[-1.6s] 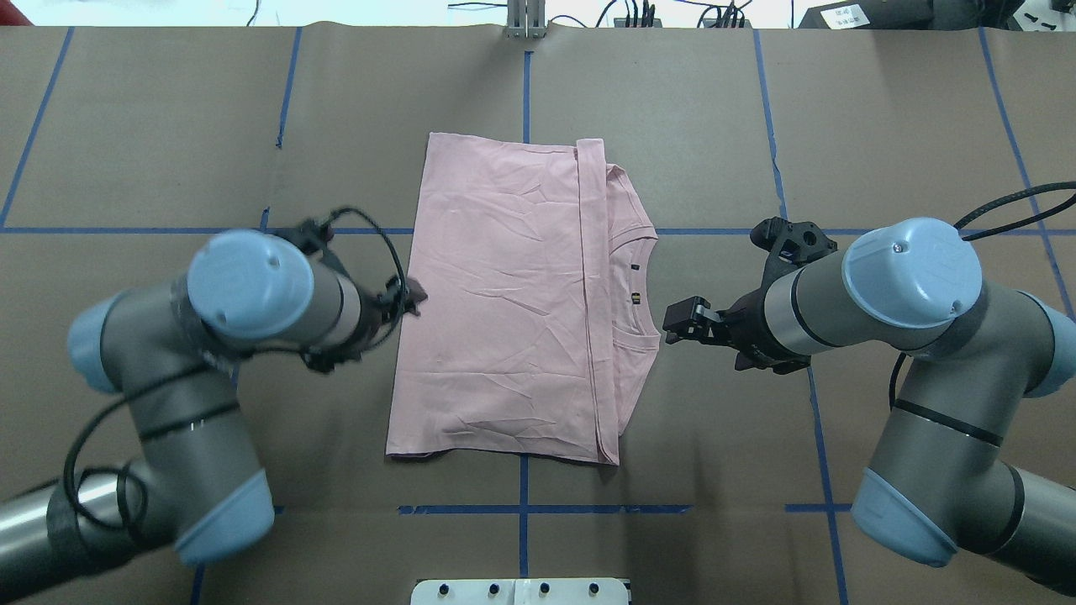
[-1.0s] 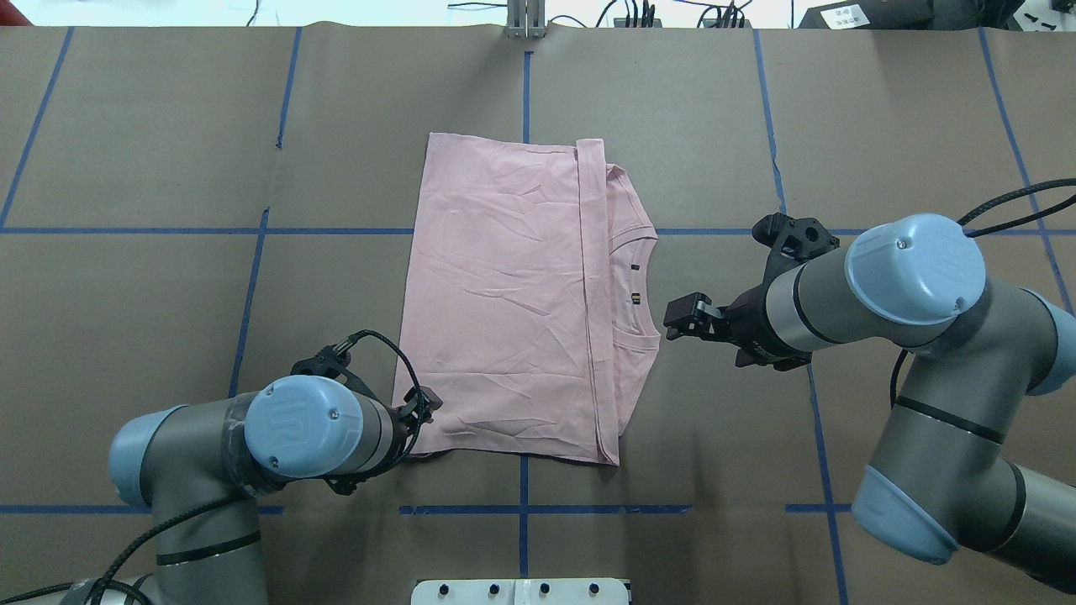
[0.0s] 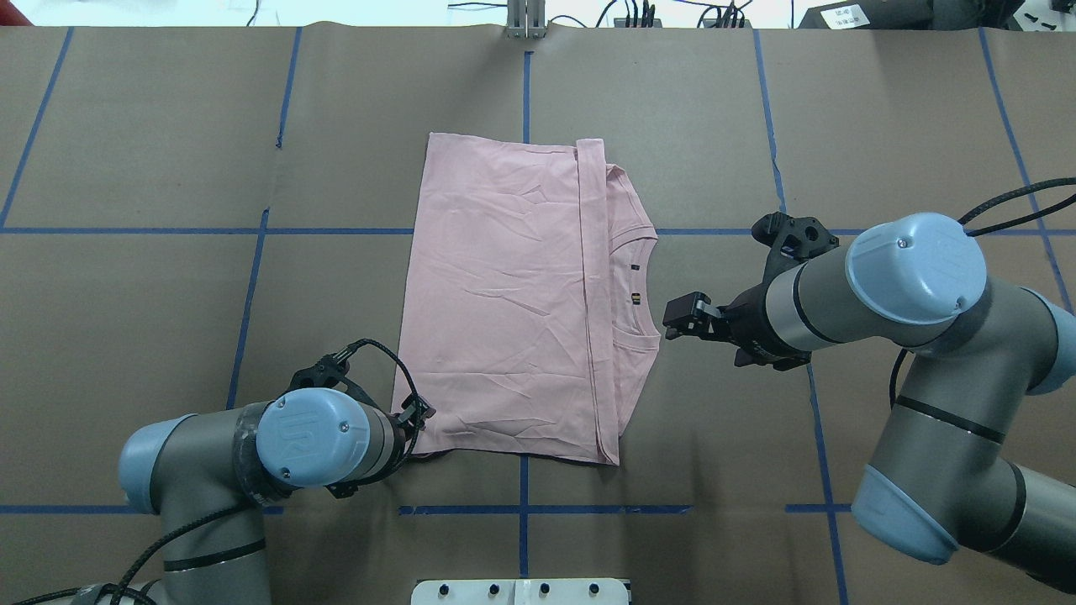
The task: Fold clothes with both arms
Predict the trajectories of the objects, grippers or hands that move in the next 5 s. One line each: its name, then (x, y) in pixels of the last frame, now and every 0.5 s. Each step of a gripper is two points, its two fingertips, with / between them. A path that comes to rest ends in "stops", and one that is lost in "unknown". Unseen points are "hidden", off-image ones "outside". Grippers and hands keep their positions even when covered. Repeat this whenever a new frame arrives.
robot's left gripper: (373, 467)/(418, 424) (378, 465)/(413, 431) (397, 455)/(404, 449) (403, 452)/(404, 452) stops
robot's right gripper: (670, 333)/(733, 357) (670, 331)/(733, 356) (671, 329)/(734, 353) (673, 329)/(736, 354) (649, 359)/(710, 388) (599, 397)/(660, 430) (587, 416)/(647, 447) (587, 419)/(644, 449) (593, 424)/(631, 444) (601, 424)/(619, 433) (607, 421)/(610, 422)

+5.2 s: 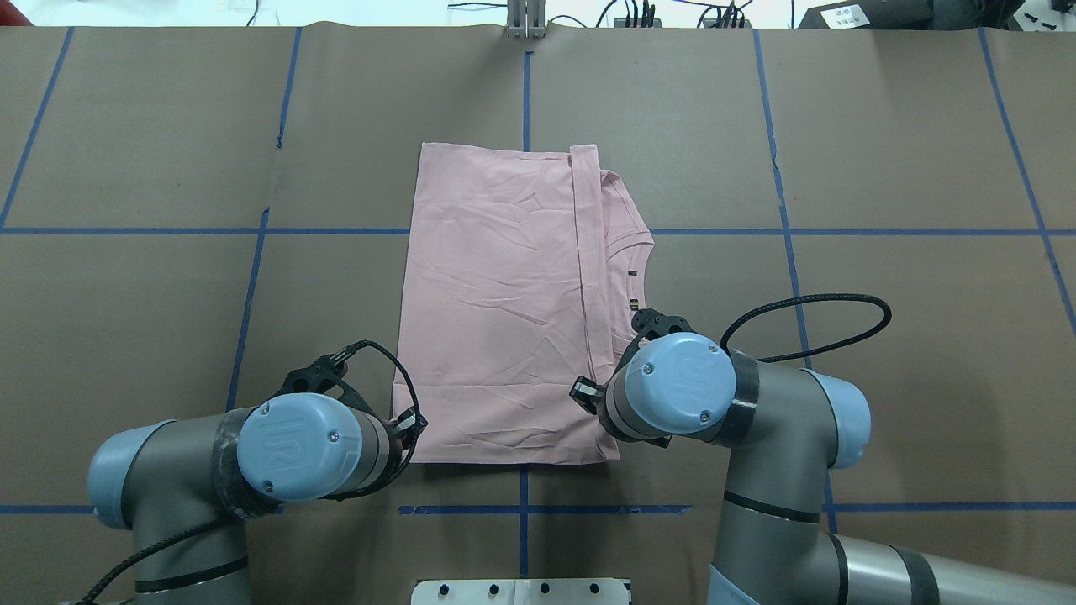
pink shirt: (518, 309) (517, 347) (515, 372) (515, 352) (518, 323) (518, 316) (512, 282) stops
robot's left gripper: (394, 454)/(395, 453) (397, 495)/(398, 494) (397, 532)/(398, 531) (401, 445)/(402, 444) (406, 361)/(407, 360) (413, 334)/(414, 334) (401, 204)/(402, 203) (360, 164)/(386, 130) (338, 168)/(379, 122) (270, 140)/(319, 99) (216, 126)/(270, 89)
robot's right gripper: (606, 418)/(609, 420) (608, 437)/(611, 439) (610, 471)/(613, 472) (602, 419)/(605, 420) (598, 363)/(601, 364) (593, 331)/(596, 332) (583, 229)/(587, 232) (571, 146)/(608, 171) (573, 136)/(626, 164) (540, 178)/(598, 200) (529, 232)/(590, 235)

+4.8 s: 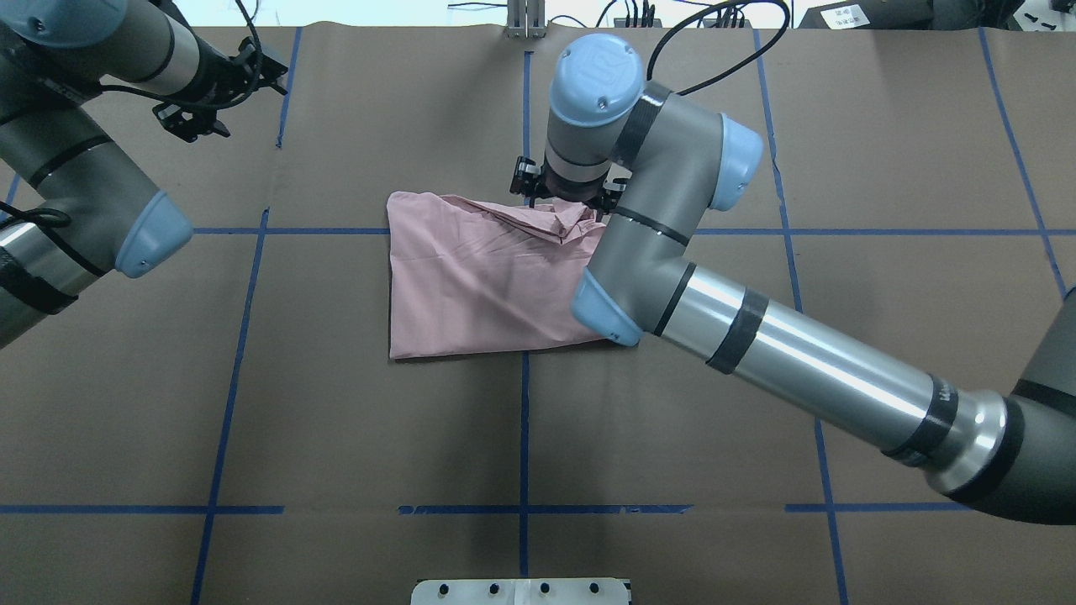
robot's left gripper: (230, 128)/(282, 91) (212, 125)/(266, 88) (210, 126)/(264, 90) (214, 126)/(268, 89) (175, 124)/(240, 99) outside/(79, 76) outside outside outside outside outside
robot's right gripper: (535, 204)/(595, 216) (532, 251)/(590, 243) (567, 221)/(623, 205) (664, 146)/(724, 133) (859, 124)/(924, 110) outside outside outside outside outside outside

